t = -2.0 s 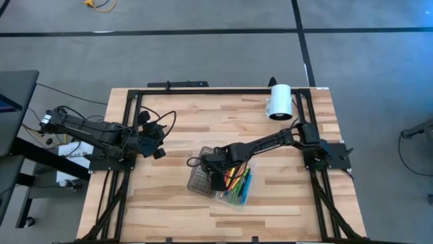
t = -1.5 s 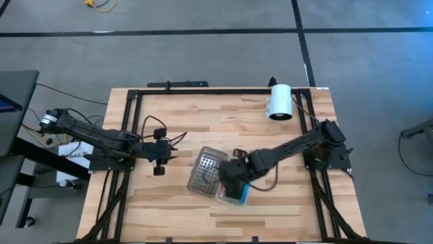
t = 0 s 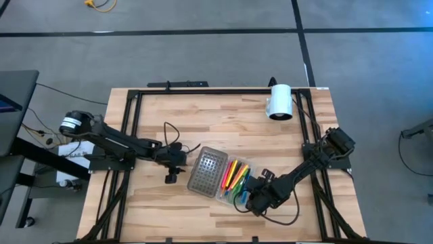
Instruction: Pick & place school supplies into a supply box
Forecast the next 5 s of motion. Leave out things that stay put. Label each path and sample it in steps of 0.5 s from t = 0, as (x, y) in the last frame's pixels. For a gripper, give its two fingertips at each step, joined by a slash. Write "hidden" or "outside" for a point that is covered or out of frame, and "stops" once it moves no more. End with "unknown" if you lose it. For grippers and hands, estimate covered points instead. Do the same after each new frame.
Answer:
plastic supply box with markers: (220, 177) (216, 176) (212, 175) (212, 174) (210, 173) (212, 173) (214, 172) stops
robot's left gripper: (186, 166)/(186, 171) (185, 169)/(184, 174) (185, 170)/(184, 174) (184, 168)/(183, 173) (186, 165)/(185, 170) (190, 165)/(189, 170) (198, 160)/(197, 165) (204, 166)/(203, 171) (206, 167)/(205, 172) (200, 167)/(199, 172) (198, 169)/(197, 174)
robot's right gripper: (251, 193)/(254, 187) (243, 191)/(245, 184) (240, 186)/(241, 179) (240, 184)/(241, 179) (238, 184)/(239, 179) (237, 182)/(238, 177) (234, 179)/(235, 173) (233, 177)/(233, 172) (239, 181)/(240, 176) (237, 176)/(239, 170) (233, 174)/(234, 169)

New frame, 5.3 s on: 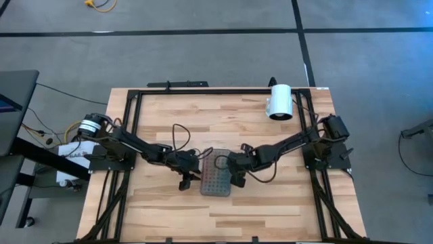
robot's left gripper: (202, 174)/(201, 179) (204, 168)/(204, 173) (204, 168)/(204, 173) (205, 169)/(205, 174) (204, 168)/(204, 173) (204, 166)/(205, 171) (205, 166)/(205, 171) (200, 168)/(200, 172) (184, 135)/(185, 141) (137, 114)/(137, 119) (142, 134)/(140, 140)
robot's right gripper: (233, 169)/(234, 164) (234, 166)/(235, 161) (236, 165)/(237, 160) (234, 162)/(235, 157) (235, 164)/(236, 159) (233, 168)/(234, 163) (236, 168)/(238, 163) (240, 164)/(242, 159) (247, 149)/(250, 144) (263, 140)/(264, 135) (275, 125)/(278, 122)

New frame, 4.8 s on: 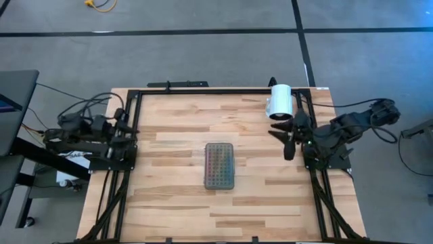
robot's left gripper: (139, 131)/(137, 138) (143, 135)/(141, 141) (145, 132)/(144, 139) (153, 135)/(152, 142) (154, 135)/(153, 141) (153, 132)/(153, 138) (156, 134)/(155, 140) (156, 134)/(156, 140) (157, 135)/(157, 141) (162, 136)/(162, 142) (168, 140)/(167, 146)
robot's right gripper: (268, 132)/(270, 127) (277, 130)/(278, 125) (285, 137)/(285, 130) (293, 149)/(291, 142) (297, 145)/(295, 139) (292, 147)/(289, 141) (284, 138)/(282, 132) (278, 139)/(277, 134) (273, 142)/(272, 137) stops

